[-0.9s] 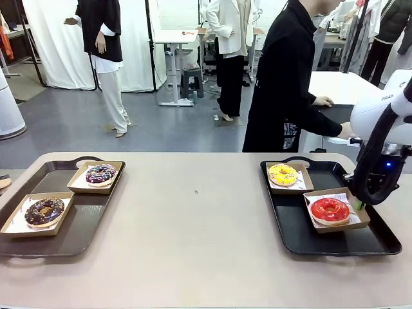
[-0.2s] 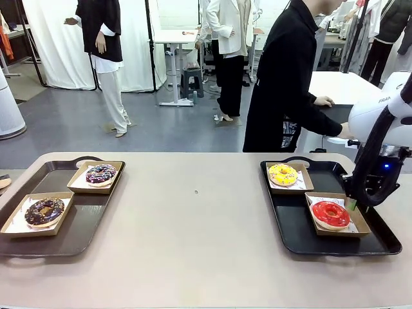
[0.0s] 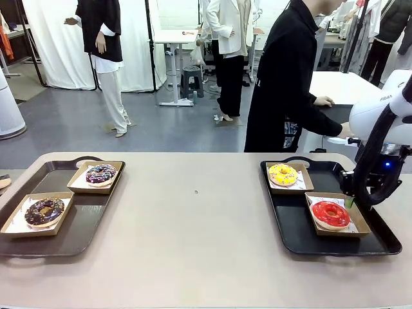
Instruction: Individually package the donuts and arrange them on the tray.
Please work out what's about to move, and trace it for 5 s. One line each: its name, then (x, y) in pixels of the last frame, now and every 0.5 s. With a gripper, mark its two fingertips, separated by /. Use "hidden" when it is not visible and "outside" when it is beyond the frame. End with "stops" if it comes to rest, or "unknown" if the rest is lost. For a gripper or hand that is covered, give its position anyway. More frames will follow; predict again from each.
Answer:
robot's right gripper: (370, 207)/(346, 204) (377, 196)/(345, 195) (387, 179)/(352, 180) (388, 178)/(353, 179) (388, 178)/(353, 179) (385, 178)/(351, 175) (411, 159)/(401, 129) outside outside stops

